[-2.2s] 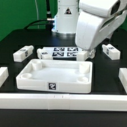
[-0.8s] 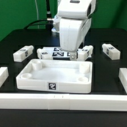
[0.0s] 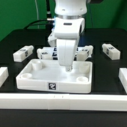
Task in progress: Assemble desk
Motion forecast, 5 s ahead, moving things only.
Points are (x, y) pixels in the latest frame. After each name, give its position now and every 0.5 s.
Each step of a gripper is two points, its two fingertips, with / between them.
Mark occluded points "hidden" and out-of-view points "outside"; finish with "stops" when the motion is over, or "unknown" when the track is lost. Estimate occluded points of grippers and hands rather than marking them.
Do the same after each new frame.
white square tabletop: (56, 75) (56, 75) (55, 77) (56, 78) (61, 80) (76, 82) (88, 84) stops
gripper: (69, 70)/(72, 60) (69, 73)/(71, 63) (70, 68)/(70, 67) (70, 68)/(70, 67) (73, 69)/(73, 68) (86, 71)/(86, 70) (95, 73)/(95, 72) (95, 76)/(94, 70) (93, 70)/(93, 60) (97, 51)/(103, 45) (101, 51)/(108, 45)

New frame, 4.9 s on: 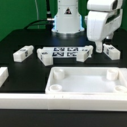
gripper: (101, 51)/(108, 45) (99, 49)/(113, 45) (105, 50)/(123, 48) (111, 50)/outside (109, 49)/(125, 48) (106, 49)/(123, 48) (107, 51)/(124, 49) (106, 55)/(122, 52) (108, 55)/(118, 54) (109, 55)/(116, 55) (107, 43)/(115, 42)

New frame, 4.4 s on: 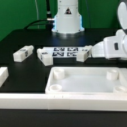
white table leg with markers: hidden hidden hidden (111, 36) (114, 38) (117, 39) (120, 39) (121, 40) (120, 43) (119, 45) (121, 51)
gripper: (109, 55)/(116, 55) (108, 46)/(116, 45) (107, 40)/(115, 39) (108, 33)/(117, 31) (111, 33)/(120, 32) (117, 27)/outside (114, 23)/(125, 22) (116, 23)/(126, 22) (115, 22)/(126, 22) (114, 26)/(125, 26) (117, 31)/outside

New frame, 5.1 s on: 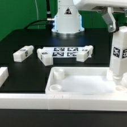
white table leg with markers: (121, 53) (122, 58) (123, 63) (123, 65) (124, 65) (124, 65) (124, 65) (123, 66) (124, 68) (123, 70) (121, 69)
gripper: (117, 31)/outside (122, 36)/outside (119, 43)/outside (120, 43)/outside (122, 44)/outside (123, 44)/outside (120, 43)/outside (122, 43)/outside (123, 48)/outside (121, 50)/outside (114, 50)/outside

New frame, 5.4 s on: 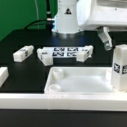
gripper: (113, 48)/outside (112, 43)/outside (119, 48)/outside (118, 51)/outside (115, 54)/outside (116, 55)/outside (119, 54)/outside (118, 54)/outside (116, 54)/outside (114, 54)/outside (113, 55)/outside

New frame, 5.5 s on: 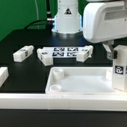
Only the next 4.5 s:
gripper: (115, 58)/outside (116, 59)/outside (121, 57)/outside (120, 57)/outside (118, 57)/outside (116, 56)/outside (113, 56)/outside (111, 57)/outside (114, 59)/outside (117, 60)/outside

